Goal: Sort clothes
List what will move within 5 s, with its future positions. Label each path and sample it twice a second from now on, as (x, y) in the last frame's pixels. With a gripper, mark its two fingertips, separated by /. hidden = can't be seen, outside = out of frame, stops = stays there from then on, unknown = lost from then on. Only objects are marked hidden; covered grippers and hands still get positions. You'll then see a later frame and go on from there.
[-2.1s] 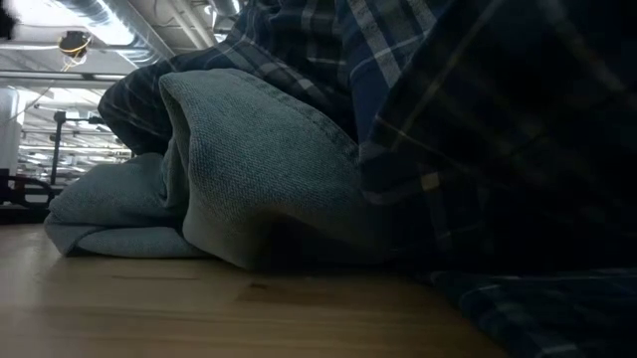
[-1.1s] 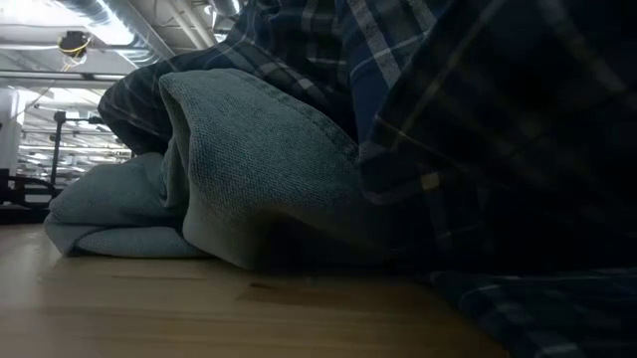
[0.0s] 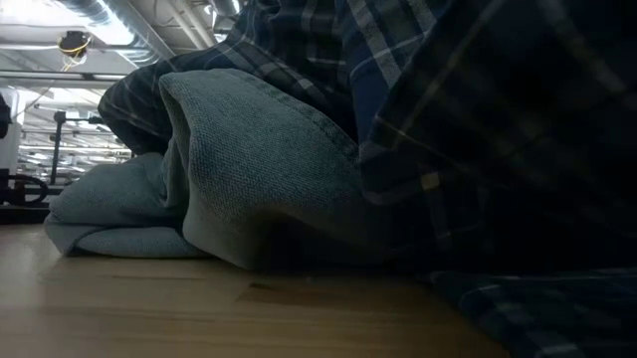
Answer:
left gripper: outside outside outside (214, 30)/(243, 23) (200, 57)/(233, 47) (189, 78)/(224, 66) (185, 83)/(221, 71) (177, 98)/(218, 83) (183, 105)/(221, 89) (195, 102)/(222, 89) (202, 97)/(220, 89)

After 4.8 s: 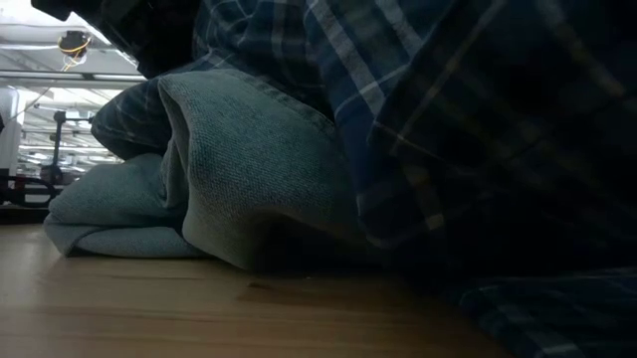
navy plaid shirt: (429, 145) (426, 150) (425, 154) (425, 159) (424, 157) (423, 153) (433, 144) (435, 102) (411, 52) (391, 48) (363, 99)
left gripper: (201, 99)/(221, 89) (204, 94)/(218, 88) (211, 84)/(221, 79) (221, 71)/(231, 66) (225, 70)/(235, 65) (229, 70)/(239, 65) (222, 59)/(231, 52) (208, 46)/(216, 38) stops

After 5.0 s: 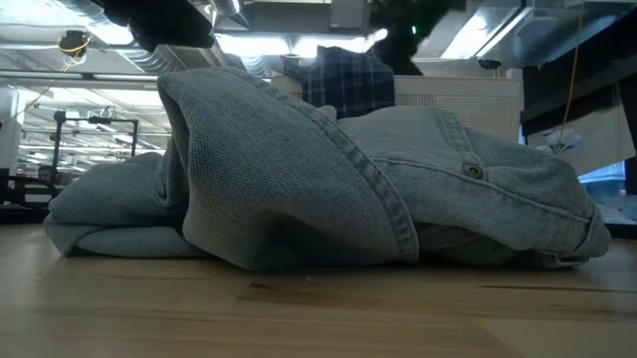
navy plaid shirt: (363, 99) (363, 101) (371, 89) (377, 79) (378, 75) (385, 72) (389, 72) (386, 73) (388, 76) (394, 78) (372, 78)
left gripper: (208, 45)/(213, 38) (208, 45)/(213, 38) (208, 45)/(213, 38) (208, 45)/(213, 38) (209, 45)/(214, 38) (209, 45)/(214, 38) (207, 48)/(212, 41) (207, 48)/(212, 41) (209, 45)/(214, 38) (210, 46)/(215, 39) (236, 37)/(241, 25)

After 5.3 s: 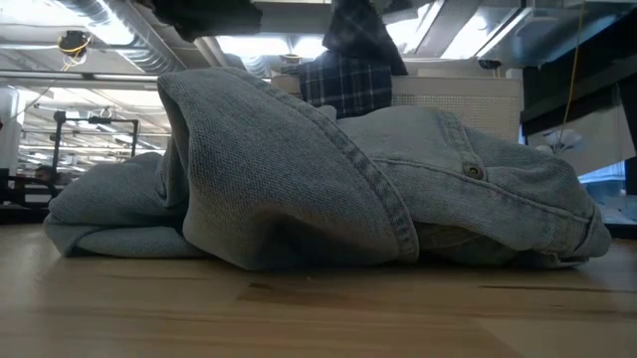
navy plaid shirt: (358, 78) (388, 76) (387, 76) (387, 76) (386, 77) (381, 77) (378, 70) (378, 52) (397, 86) (413, 115) (413, 90)
right gripper: outside outside outside (438, 83)/(439, 106) (403, 91)/(408, 107) (391, 106)/(401, 117) (383, 115)/(396, 122) outside (408, 58)/(418, 60) (416, 82)/(426, 84) (428, 21)/(436, 22)

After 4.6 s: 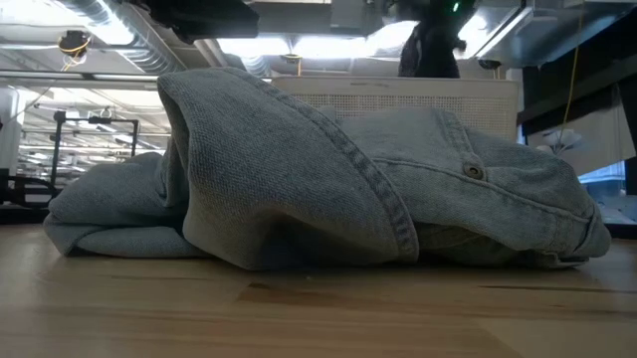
navy plaid shirt: (416, 119) (412, 83) (423, 85) (434, 87) (449, 90) (446, 103) (443, 114) stops
left gripper: (252, 36)/(258, 18) (251, 38)/(257, 20) (251, 38)/(257, 20) (251, 39)/(257, 21) (251, 39)/(257, 21) (251, 39)/(257, 21) (250, 43)/(255, 26) (244, 57)/(249, 42) (237, 80)/(246, 67) (235, 91)/(248, 78) (235, 91)/(248, 78)
right gripper: (418, 87)/(428, 89) (430, 4)/(438, 5) (435, 3)/(443, 4) (441, 1)/(449, 2) (450, 7)/(459, 8) (432, 52)/(451, 54) (406, 85)/(436, 84) (397, 78)/(430, 72) outside (468, 57)/(501, 68) (480, 106)/(519, 120)

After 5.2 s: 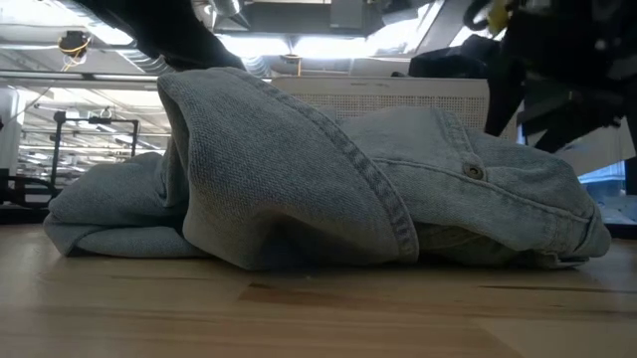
right gripper: (489, 139)/(532, 154) (476, 142)/(502, 151) (466, 144)/(478, 148) outside outside (481, 138)/(530, 157) (468, 134)/(503, 148) (451, 140)/(469, 147) outside outside outside

